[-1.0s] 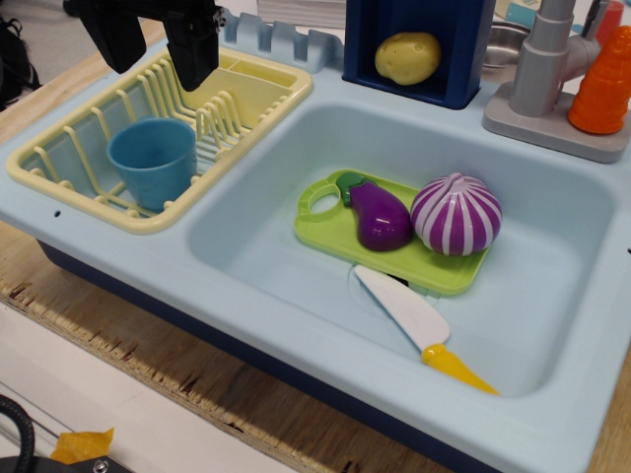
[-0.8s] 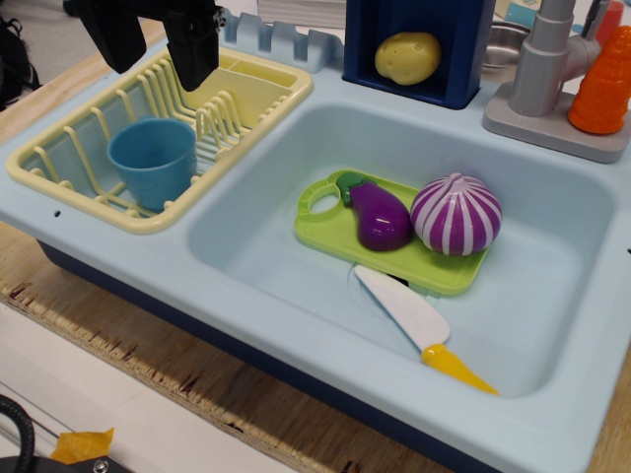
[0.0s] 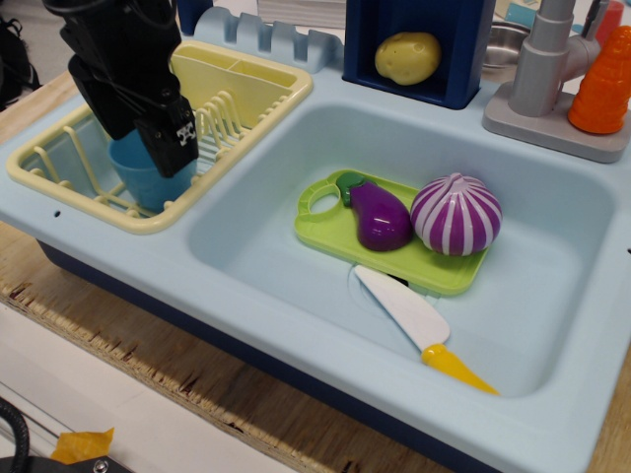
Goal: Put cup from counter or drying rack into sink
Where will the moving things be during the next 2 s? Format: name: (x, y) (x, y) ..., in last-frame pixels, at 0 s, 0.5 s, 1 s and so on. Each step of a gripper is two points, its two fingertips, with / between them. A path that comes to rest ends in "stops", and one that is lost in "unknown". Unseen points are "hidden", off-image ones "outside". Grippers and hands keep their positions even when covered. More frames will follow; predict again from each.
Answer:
blue cup: (154, 163) (151, 163) (147, 165) (140, 116) (190, 89)
black gripper: (119, 137)/(171, 176) (134, 160)/(171, 188) (155, 187)/(171, 200) (161, 141)/(177, 153) (222, 118)/(240, 129)

